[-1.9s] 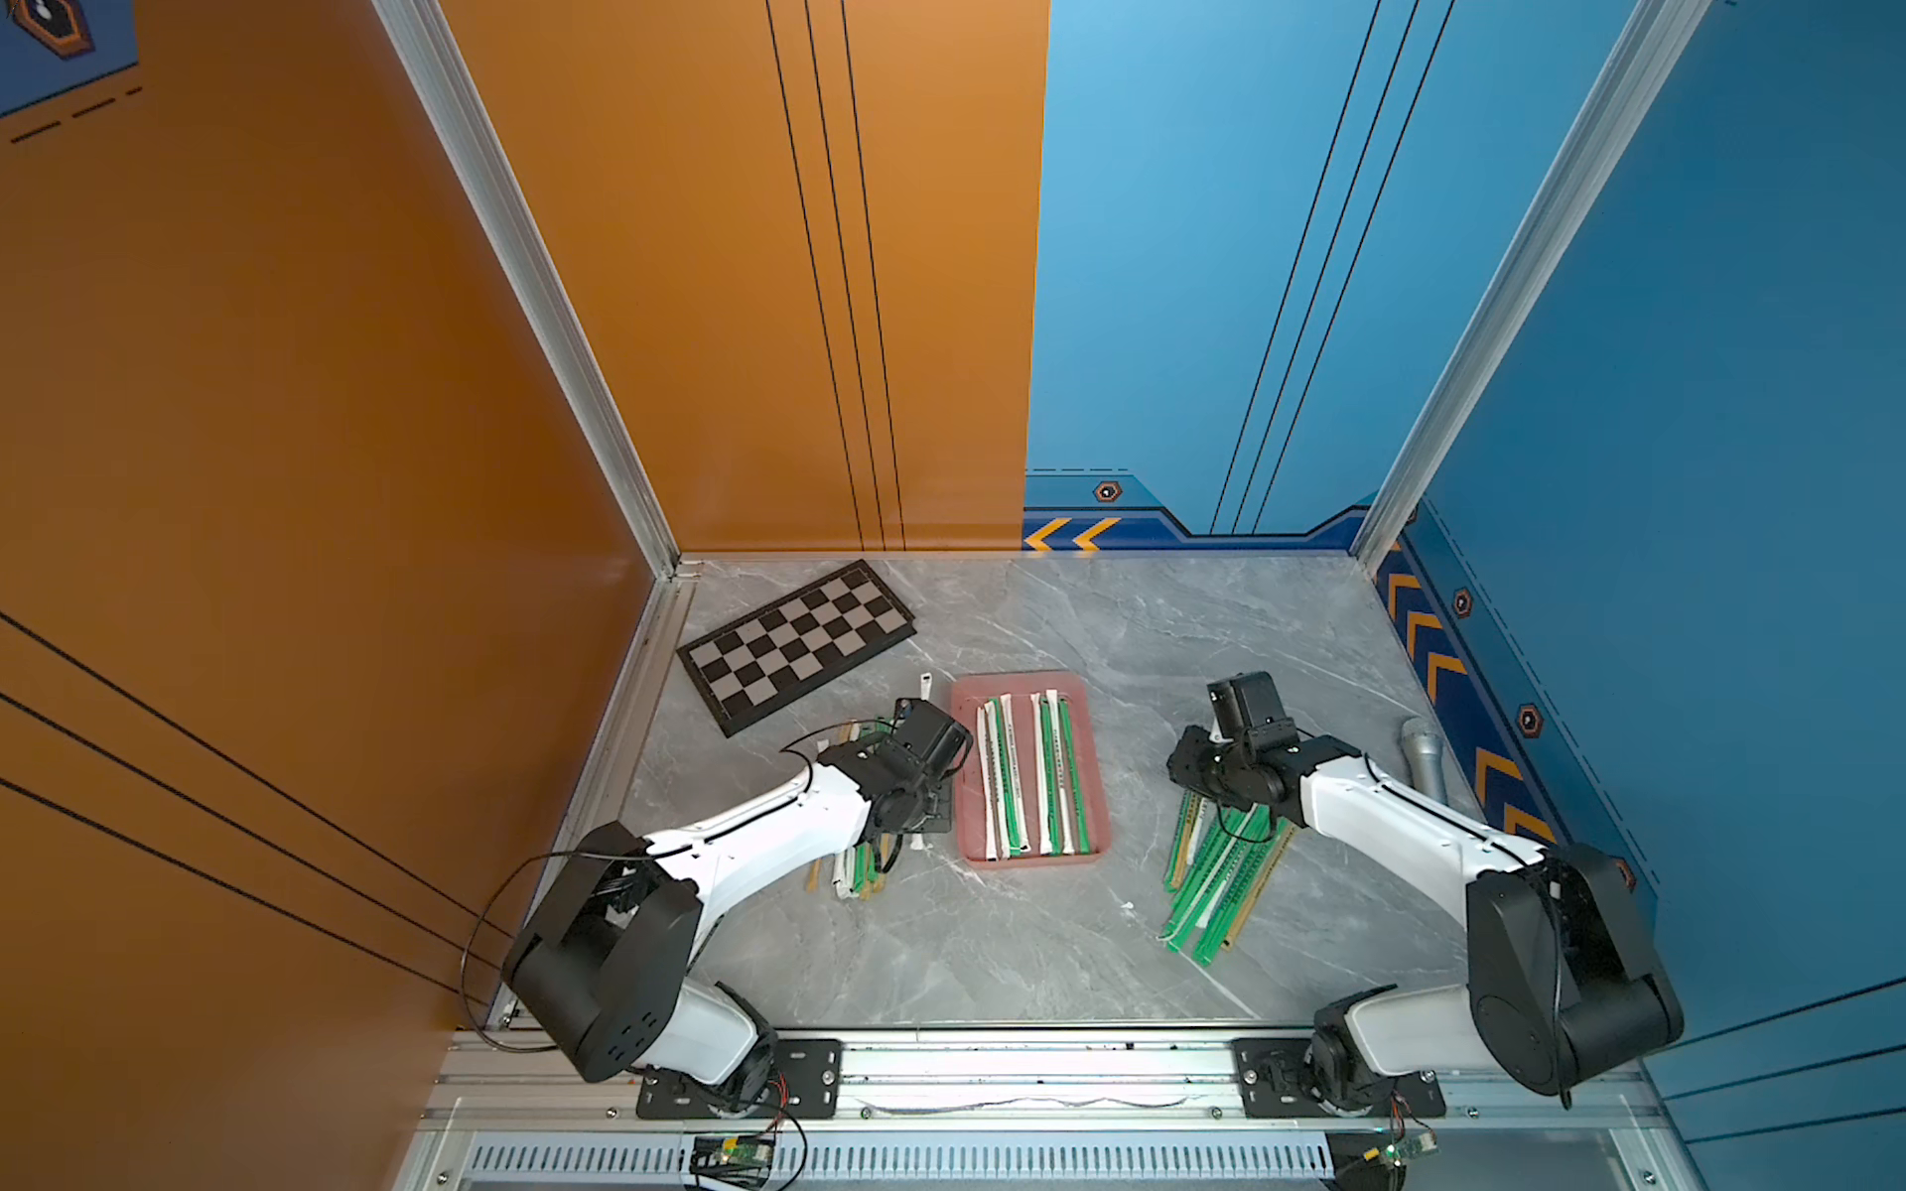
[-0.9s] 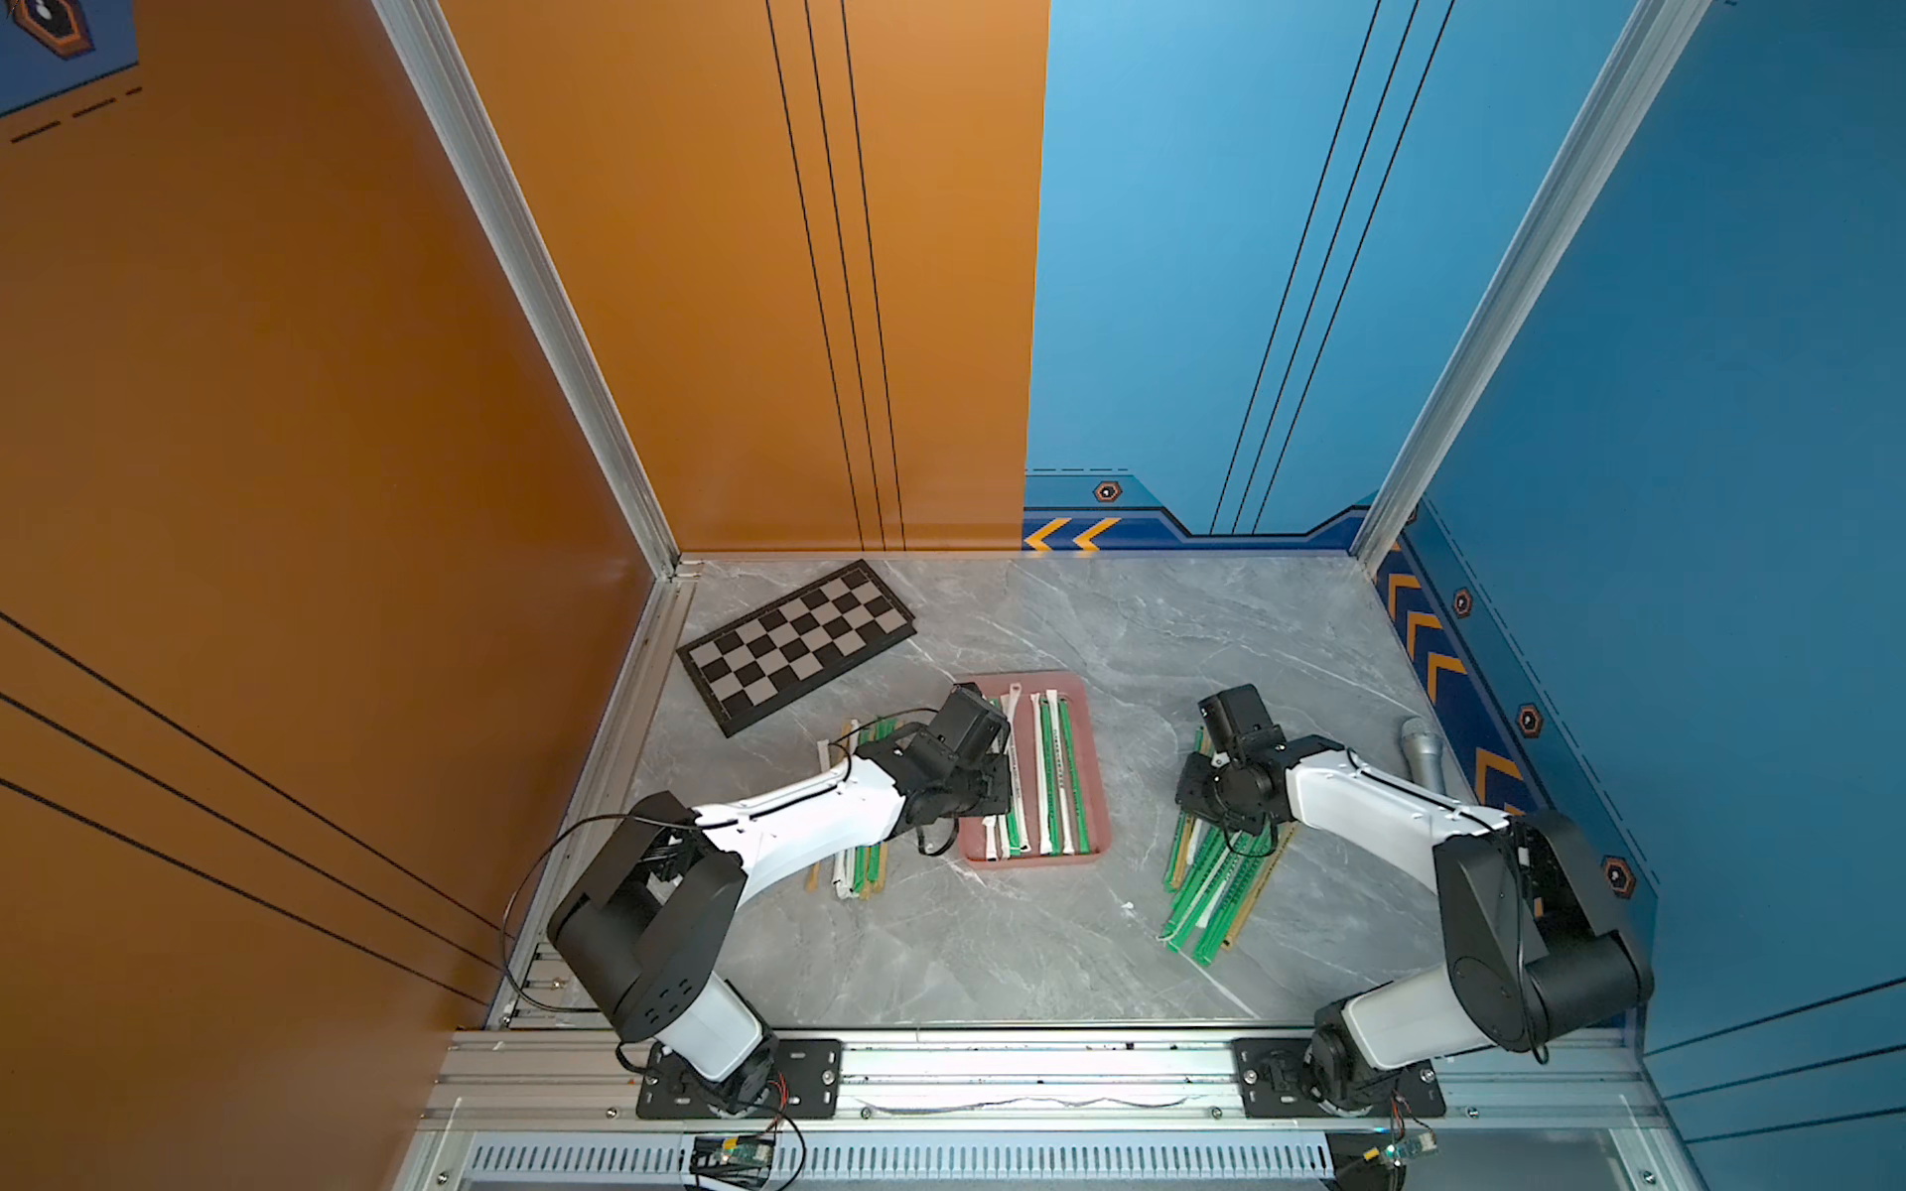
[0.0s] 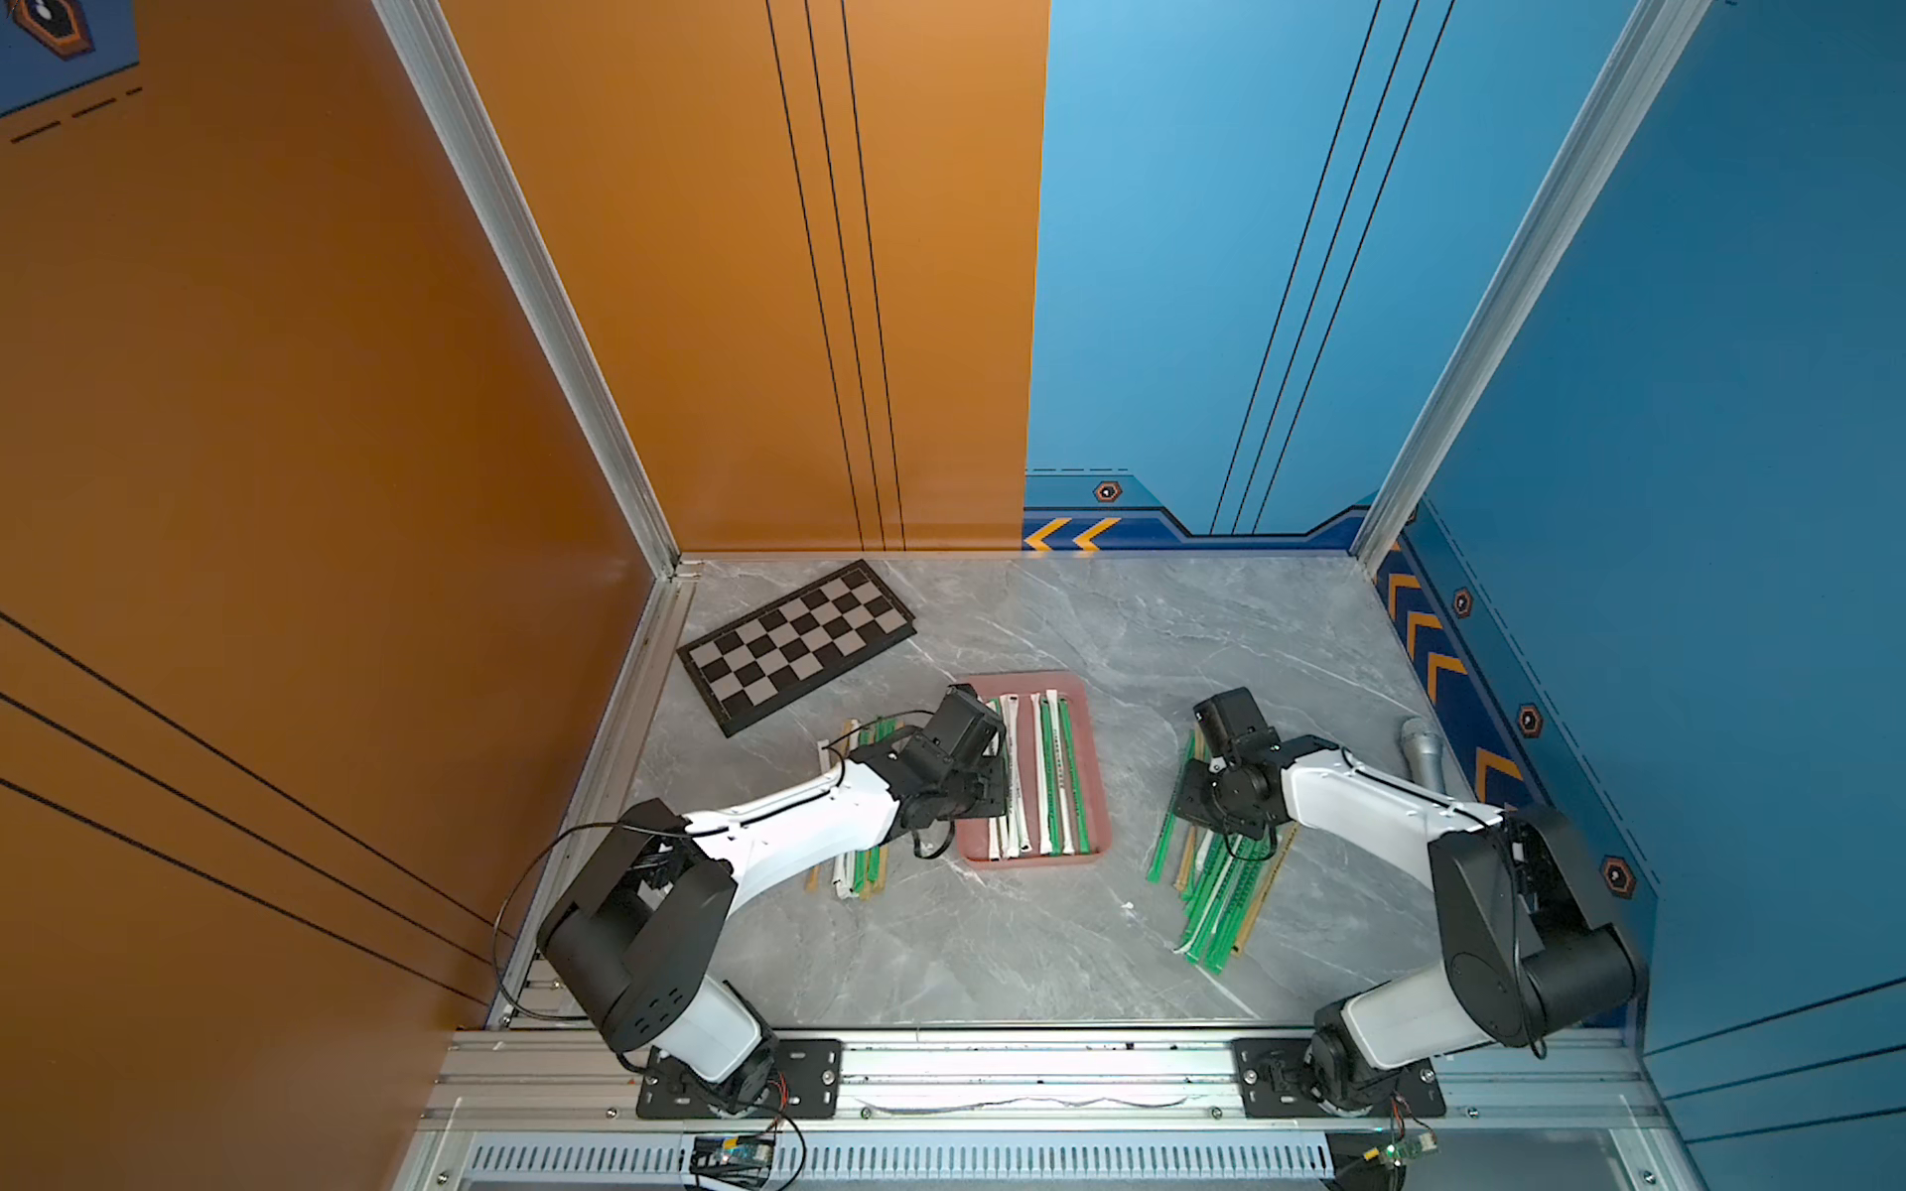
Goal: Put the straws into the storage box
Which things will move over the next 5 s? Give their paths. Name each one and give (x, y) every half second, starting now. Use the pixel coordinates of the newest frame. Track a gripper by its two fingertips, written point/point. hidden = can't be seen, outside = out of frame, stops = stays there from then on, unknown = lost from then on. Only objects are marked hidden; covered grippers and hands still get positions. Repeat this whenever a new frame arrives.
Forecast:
tan wrapped straw: (1191, 813) (1194, 810) (1185, 786) (1078, 753) (1036, 771) stops
robot's left gripper: (983, 789)/(1003, 788) (972, 793)/(996, 791) (960, 796)/(988, 794) (893, 803)/(942, 793) (872, 820)/(916, 811) (876, 830)/(910, 824) (890, 821)/(921, 818) (893, 824)/(920, 822) stops
robot's right gripper: (1194, 811)/(1196, 812) (1191, 794)/(1198, 796) (1179, 785)/(1183, 786) (1074, 751)/(1078, 753) (1049, 748)/(1063, 754) (1054, 744)/(1069, 750) (1071, 745)/(1086, 752) (1114, 746)/(1130, 754) (1168, 780)/(1189, 786) stops

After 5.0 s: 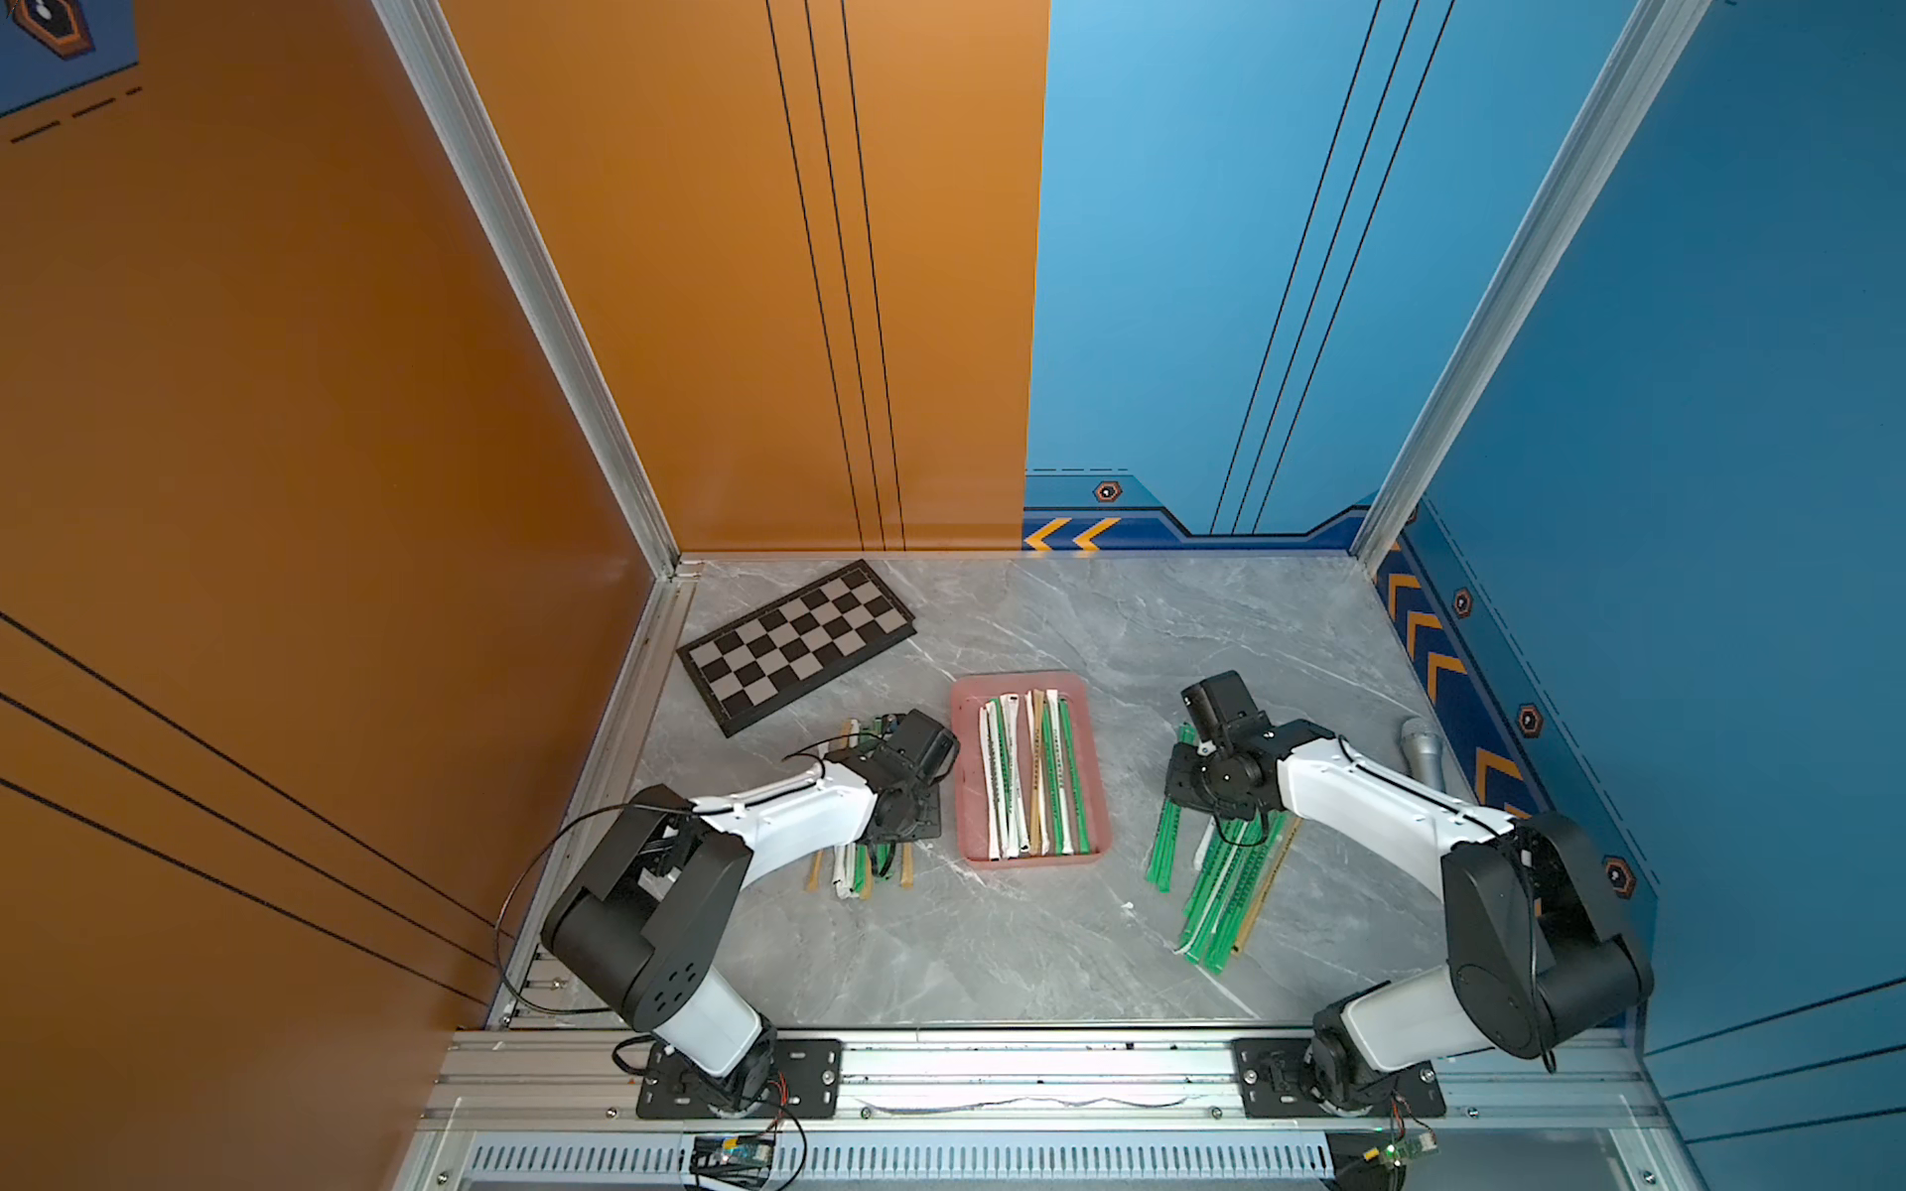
tan wrapped straw: (908, 801) (920, 768) (969, 761) (993, 762) (982, 775) stops
green wrapped straw: (1176, 810) (1176, 810) (1180, 812) (1183, 813) (1185, 813) (1165, 775) (1077, 749) (1051, 767) stops
robot's left gripper: (907, 820)/(909, 820) (920, 789)/(921, 789) (990, 774)/(991, 774) (996, 778)/(1000, 778) (960, 779)/(1010, 776) (866, 789)/(938, 776) (855, 816)/(919, 802) (861, 819)/(917, 809) (881, 819)/(917, 813) (888, 822)/(918, 819) (897, 821)/(906, 820)
robot's right gripper: (1174, 788)/(1196, 795) (1179, 787)/(1199, 794) (1181, 792)/(1199, 797) (1175, 804)/(1194, 809) (1182, 803)/(1187, 804) (1174, 753)/(1175, 753) (1075, 742)/(1077, 743) (1053, 739)/(1069, 744) (1074, 737)/(1093, 744) (1085, 745)/(1105, 752) (1098, 743)/(1118, 751)

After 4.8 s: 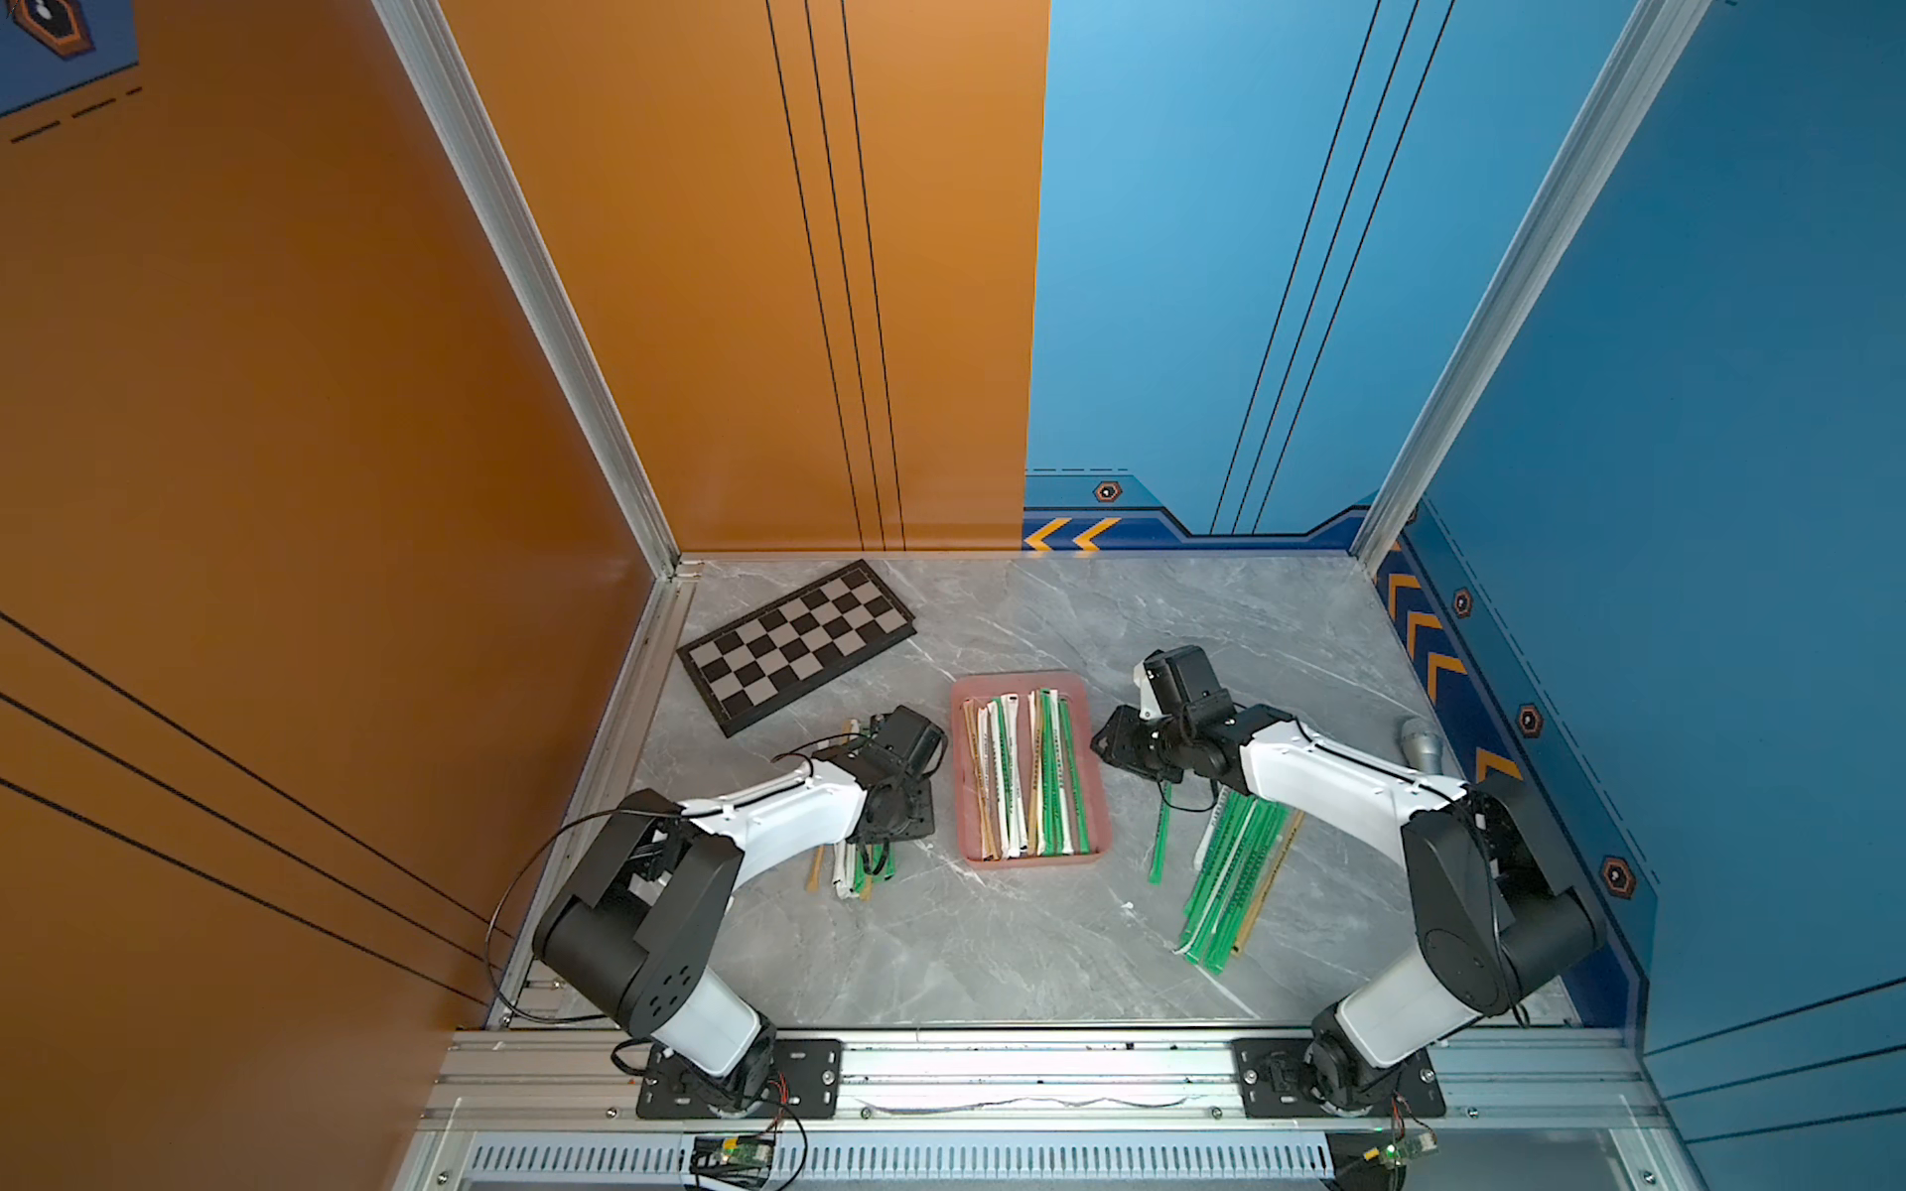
green wrapped straw: (894, 798) (907, 791) (936, 771) (976, 758) (988, 775) stops
green wrapped straw: (1167, 801) (1167, 801) (1167, 801) (1167, 802) (1171, 805) (1157, 780) (1095, 750) (1048, 762) (1036, 771) stops
robot's left gripper: (890, 822)/(916, 819) (903, 820)/(906, 819) (933, 782)/(937, 782) (984, 785)/(991, 785) (965, 780)/(1015, 775) (893, 784)/(965, 773) (848, 822)/(920, 806) (852, 830)/(915, 817) (854, 829)/(916, 818) (857, 824)/(928, 813) (859, 821)/(932, 811)
robot's right gripper: (1093, 744)/(1112, 752) (1112, 742)/(1132, 751) (1165, 763)/(1186, 773) (1164, 794)/(1186, 802) (1171, 802)/(1180, 805) (1165, 780)/(1167, 781) (1087, 743)/(1090, 743) (1058, 743)/(1081, 747) (1176, 753)/(1200, 760) (1204, 788)/(1224, 794) (1206, 804)/(1225, 809)

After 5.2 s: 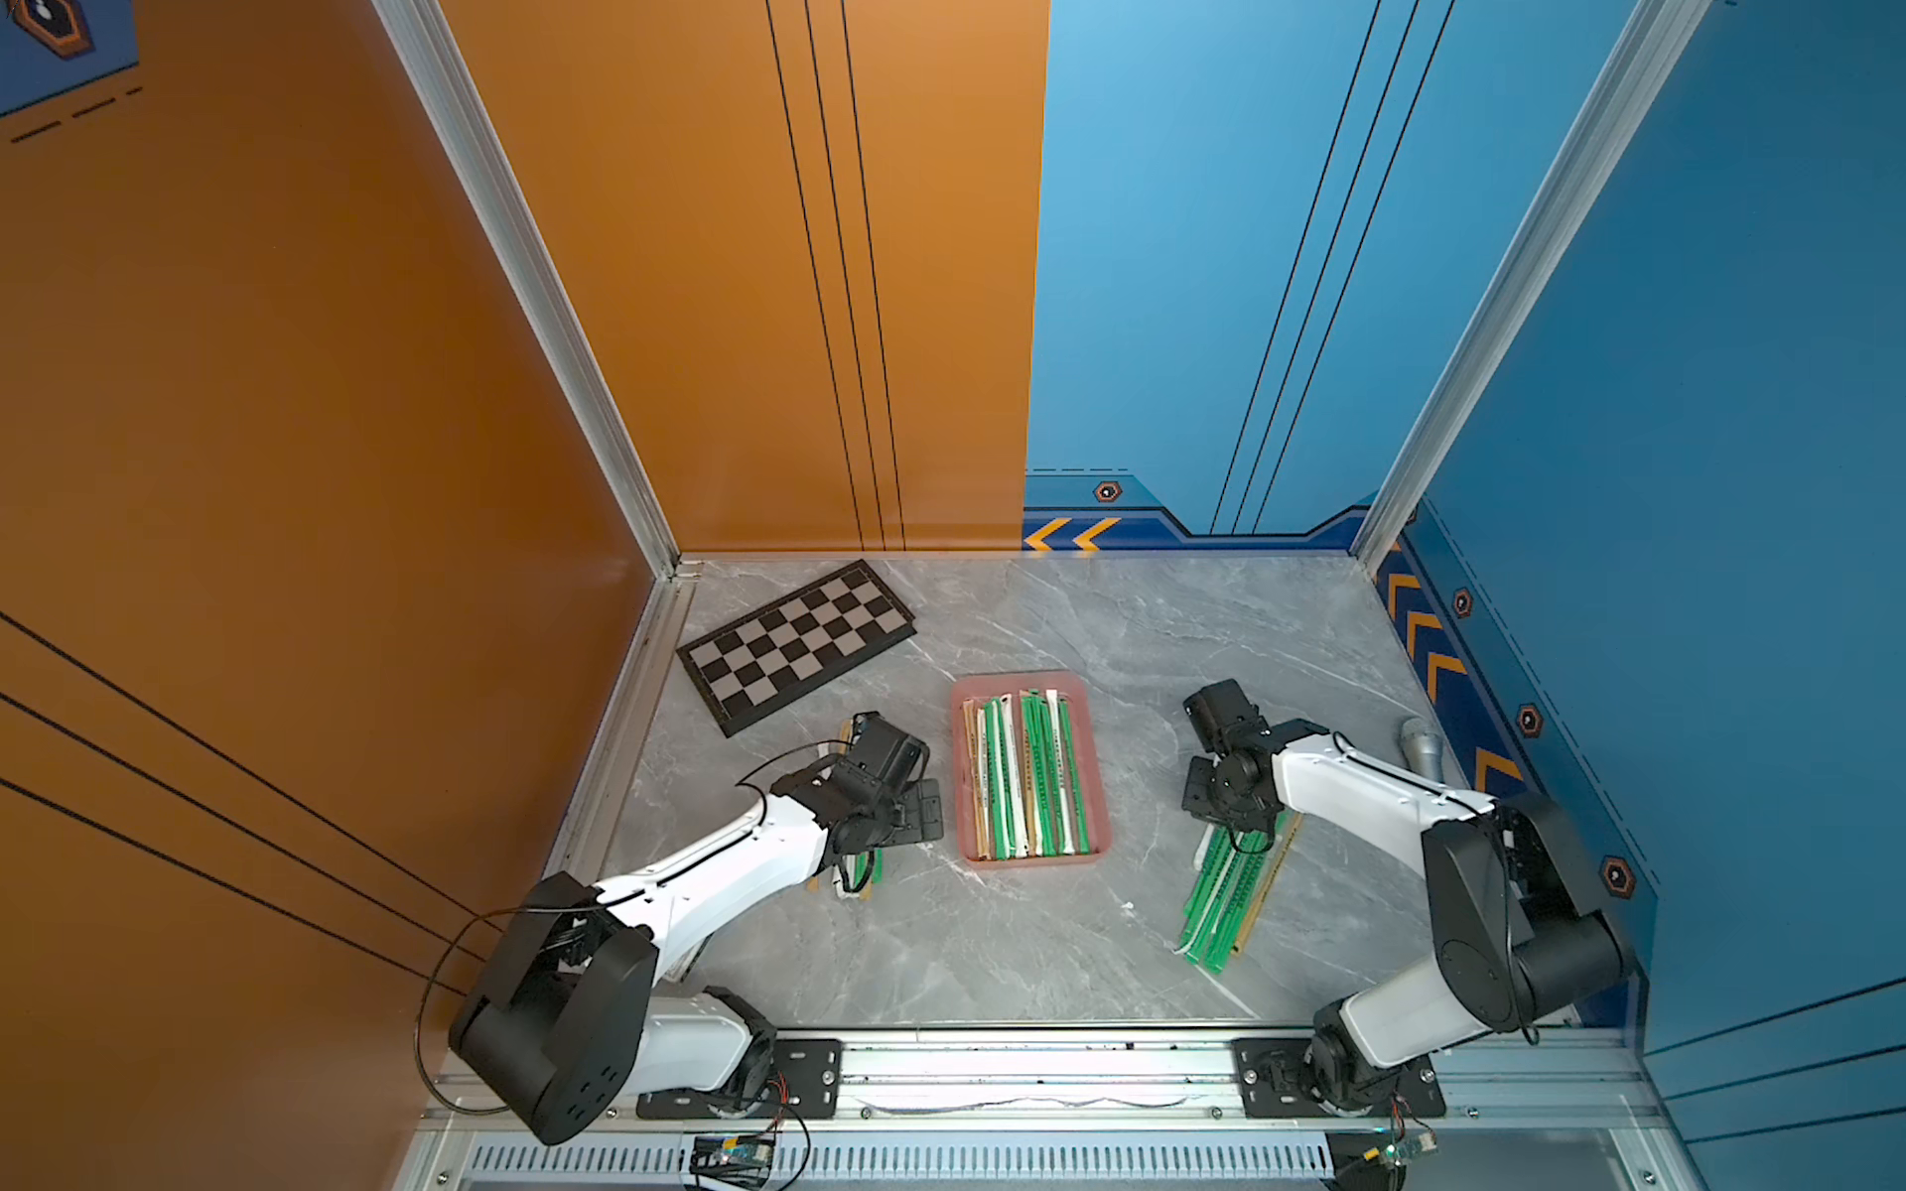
white wrapped straw: (1215, 801) (1212, 799) (1204, 793) (1176, 771) (1139, 772) (1101, 773) (1063, 774) stops
robot's right gripper: (1206, 807)/(1224, 812) (1207, 813)/(1221, 816) (1206, 813)/(1211, 814) (1177, 786)/(1179, 786) (1077, 761)/(1082, 762) stops

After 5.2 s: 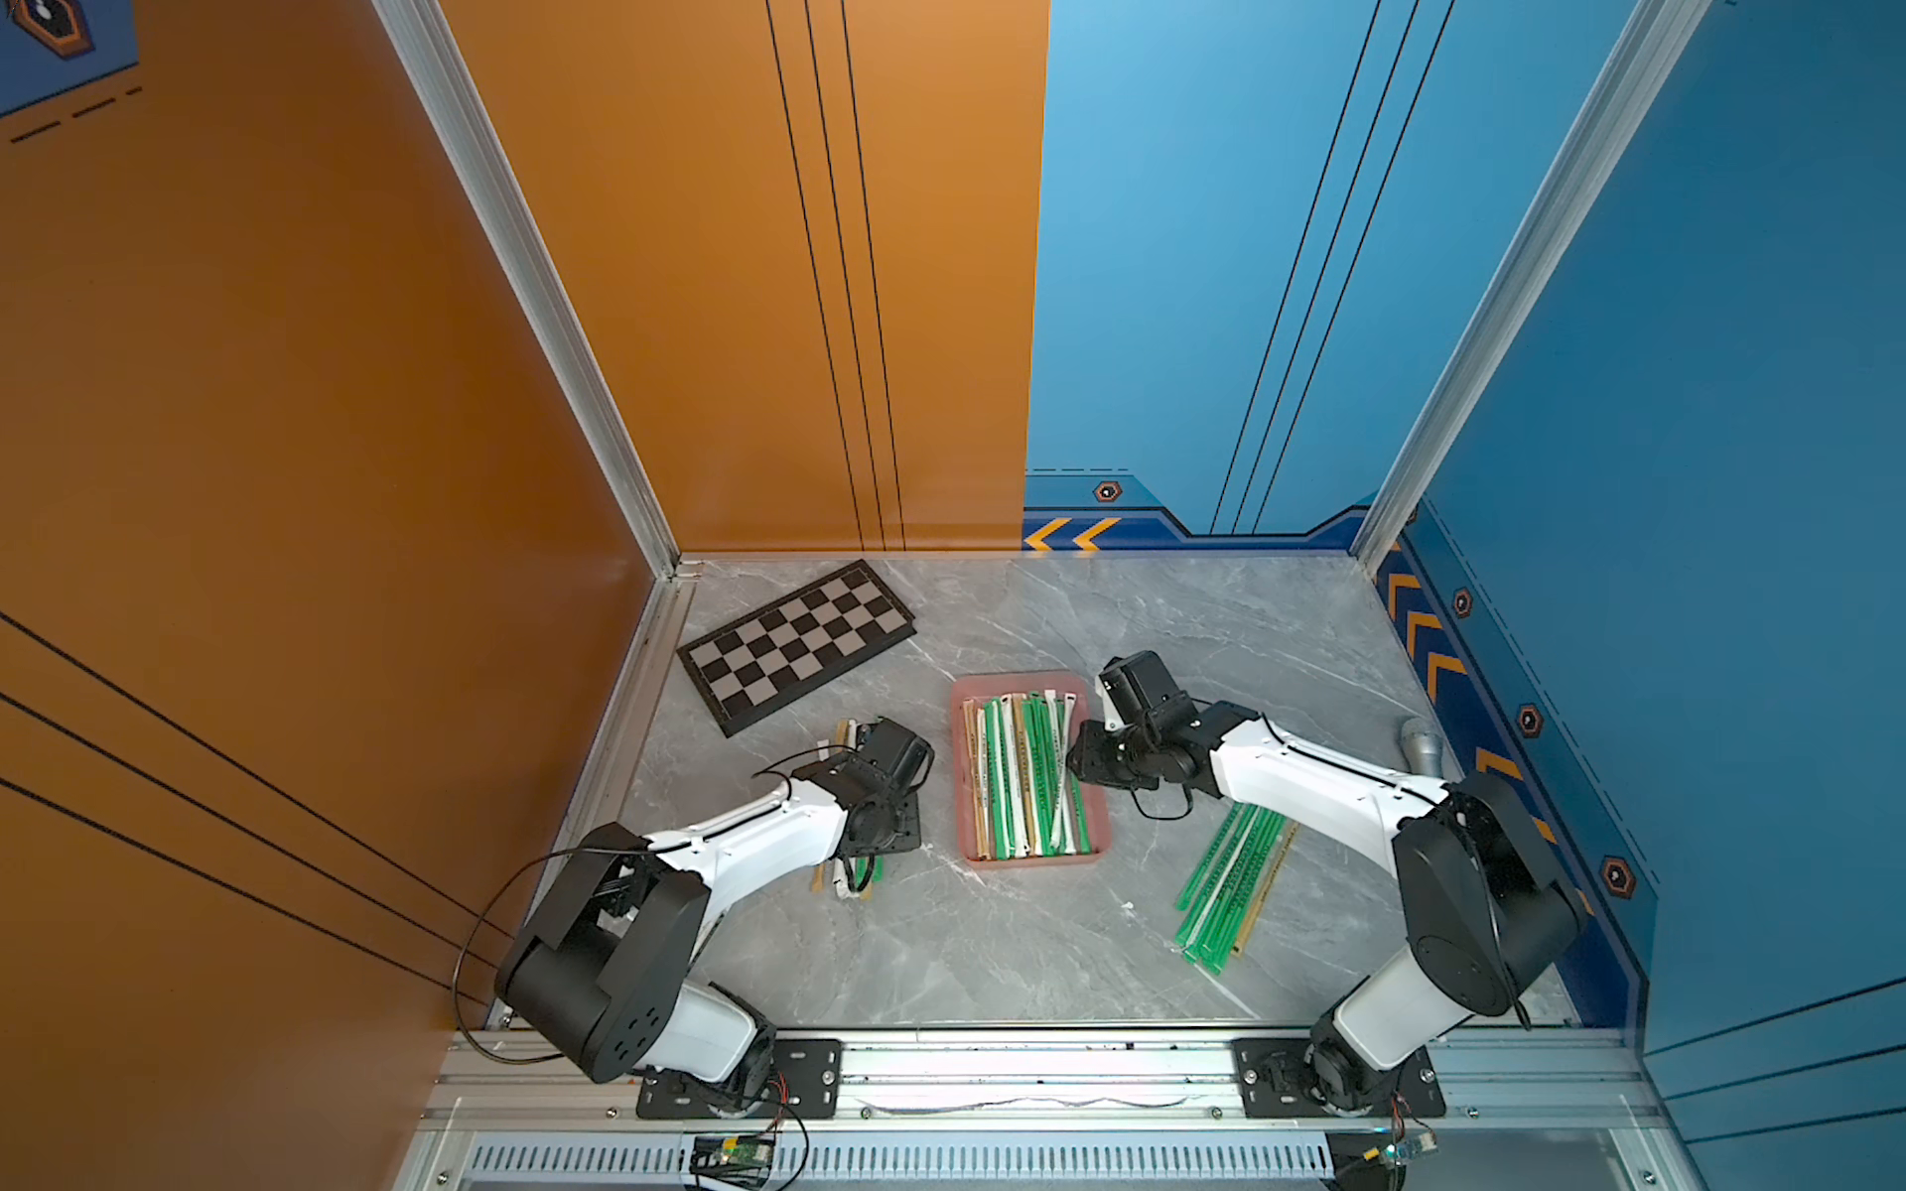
green wrapped straw: (873, 804) (880, 802) (908, 785) (940, 764) (983, 753) (1005, 765) stops
robot's left gripper: (874, 832)/(902, 829) (876, 835)/(896, 833) (887, 835)/(893, 835) (922, 797)/(928, 797) (985, 793)/(991, 793) (998, 794)/(1008, 794) (984, 799)/(1016, 796) (979, 800)/(1018, 797) (968, 804)/(1037, 802) stops
robot's right gripper: (1067, 761)/(1085, 765) (1078, 765)/(1097, 769) (1160, 759)/(1178, 767) (1219, 810)/(1240, 821) (1219, 822)/(1238, 832) (1210, 830)/(1229, 839) (1206, 829)/(1226, 837) (1214, 813)/(1234, 821) (1241, 831)/(1259, 839) (1235, 842)/(1253, 849) (1234, 847)/(1245, 851)

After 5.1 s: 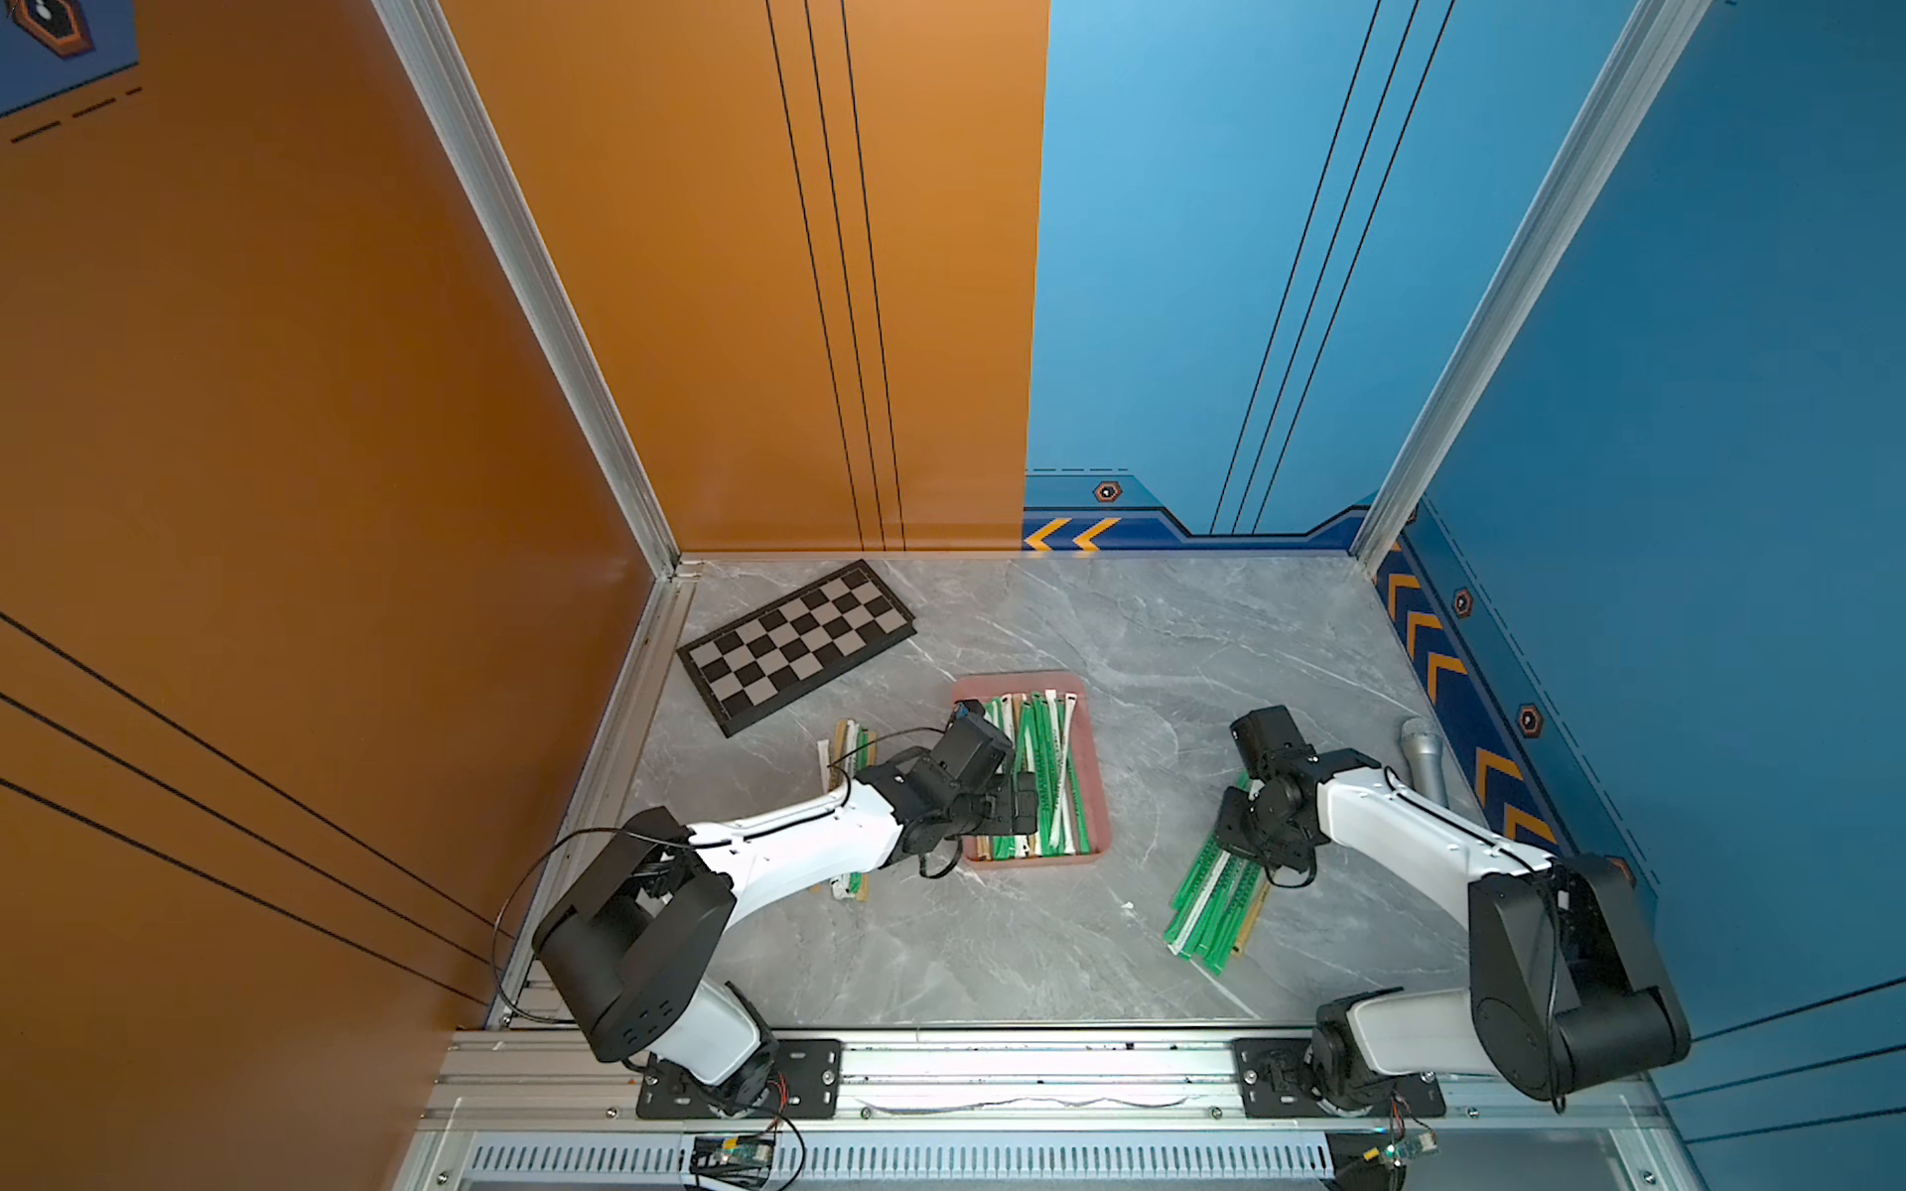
green wrapped straw: (1212, 837) (1204, 830) (1206, 813) (1198, 795) (1179, 803) (1159, 811) (1153, 813) (1124, 778) (1077, 746) (1060, 759) (1051, 771)
green wrapped straw: (1209, 849) (1203, 838) (1201, 833) (1191, 828) (1176, 829) (1161, 830) stops
robot's left gripper: (968, 803)/(1037, 802) (968, 800)/(1037, 799) (955, 802)/(1026, 799) (938, 805)/(1008, 800) (936, 807)/(1006, 802) (935, 807)/(1006, 803) (933, 811)/(1003, 807) (911, 802)/(983, 794) (844, 815)/(915, 795) (843, 831)/(899, 818) (848, 833)/(881, 826)
robot's right gripper: (1234, 847)/(1244, 851) (1235, 845)/(1236, 845) (1224, 795)/(1225, 795) (1188, 773)/(1189, 773) (1154, 782)/(1174, 787) (1139, 795)/(1159, 798) (1130, 806)/(1149, 807) (1141, 800)/(1144, 800) (1073, 738)/(1078, 738) (1037, 750)/(1054, 755) (1041, 733)/(1065, 739)

